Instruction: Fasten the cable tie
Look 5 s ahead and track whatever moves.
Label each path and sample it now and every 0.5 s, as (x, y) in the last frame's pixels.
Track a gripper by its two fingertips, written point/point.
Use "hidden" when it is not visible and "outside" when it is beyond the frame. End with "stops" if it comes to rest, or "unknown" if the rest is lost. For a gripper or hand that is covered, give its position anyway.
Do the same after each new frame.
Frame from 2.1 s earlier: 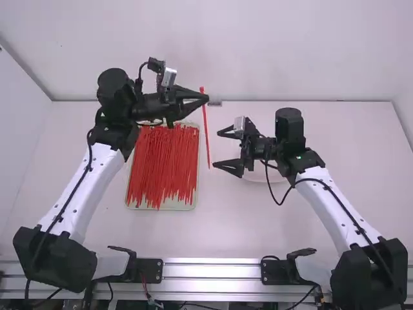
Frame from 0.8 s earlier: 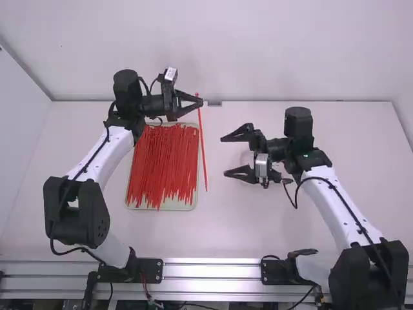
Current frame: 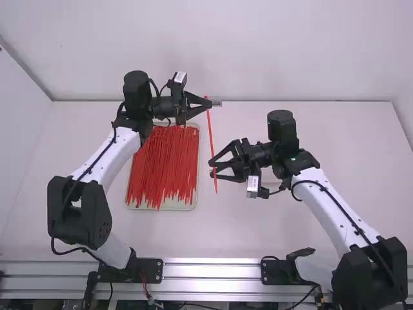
red cable tie: (211, 143) (212, 143) (212, 142) (210, 135) (211, 127) (212, 123) (212, 119) (211, 121) (210, 124) stops
robot's left gripper: (211, 104)/(211, 104) (211, 104)/(211, 104) (212, 105)/(212, 105) (212, 110)/(212, 110) (215, 112)/(215, 112) (215, 111)/(215, 111) (214, 106)/(214, 106) (214, 109)/(214, 109) stops
robot's right gripper: (211, 174)/(210, 164) (211, 172)/(210, 167) (211, 169)/(211, 169) (208, 160)/(208, 160) (207, 154)/(207, 154) (210, 131)/(210, 131) (210, 126)/(210, 126) (209, 136)/(209, 136) (206, 132)/(206, 132) (203, 132)/(203, 132) (202, 132)/(202, 132)

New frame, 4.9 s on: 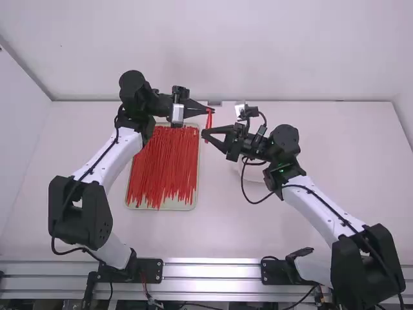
red cable tie: (208, 125) (208, 125) (209, 125) (210, 124) (213, 123) (217, 125) (218, 129) (220, 132) (222, 136) (224, 139) (223, 144)
robot's left gripper: (214, 111)/(214, 111) (214, 111)/(214, 111) (214, 112)/(214, 112) (215, 114)/(215, 114) (219, 117)/(219, 117) (223, 121)/(223, 121) (224, 124)/(224, 124) (224, 127)/(224, 127) (229, 133)/(229, 133) (231, 135)/(231, 135) (229, 142)/(229, 142)
robot's right gripper: (203, 132)/(203, 132) (202, 133)/(202, 133) (203, 131)/(203, 131) (207, 127)/(207, 127) (211, 124)/(211, 124) (214, 123)/(214, 123) (214, 127)/(216, 124) (223, 125)/(225, 120) (222, 125)/(223, 119) (222, 123)/(222, 123) (221, 126)/(221, 126)

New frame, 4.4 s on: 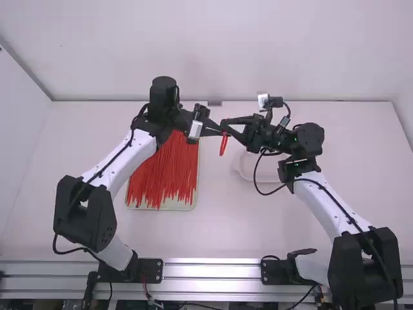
red cable tie: (224, 138) (223, 143) (222, 149) (221, 154) (221, 156) (226, 153) (234, 135) (232, 122) (231, 109) stops
robot's left gripper: (231, 135)/(231, 135) (230, 139)/(230, 139) (226, 153)/(226, 153) (221, 176)/(221, 176) (220, 179)/(220, 179) (221, 173)/(221, 173) (228, 147)/(228, 147) (231, 135)/(231, 135) (231, 133)/(231, 133) (232, 137)/(232, 137) (236, 138)/(236, 138)
robot's right gripper: (222, 123)/(222, 123) (221, 125)/(221, 125) (220, 128)/(220, 128) (222, 128)/(222, 128) (222, 128)/(222, 126) (229, 137)/(230, 122) (248, 132)/(253, 125) (242, 133)/(248, 121) (226, 139)/(229, 118) (224, 137)/(226, 121) (224, 130)/(224, 130)

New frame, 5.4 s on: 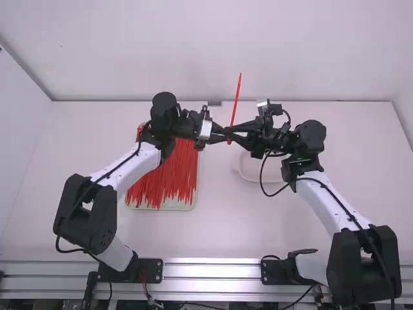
red cable tie: (234, 110) (267, 111) (267, 130) (264, 140) (261, 150) (259, 160) stops
robot's left gripper: (236, 134)/(235, 141) (231, 123)/(235, 149) (220, 144)/(226, 165) (213, 148)/(221, 168) (212, 148)/(221, 168) (206, 150)/(216, 166) (200, 145)/(211, 160) (168, 143)/(181, 150) (156, 168)/(164, 170) (145, 190)/(145, 190) (140, 187)/(140, 187)
robot's right gripper: (225, 130)/(225, 130) (258, 128)/(258, 128) (259, 141)/(259, 141) (259, 151)/(259, 151) (250, 153)/(271, 153) (252, 154)/(275, 155) (257, 155)/(282, 153) (282, 166)/(301, 166) (285, 190)/(293, 190) (293, 181)/(294, 181) (298, 177)/(298, 177)

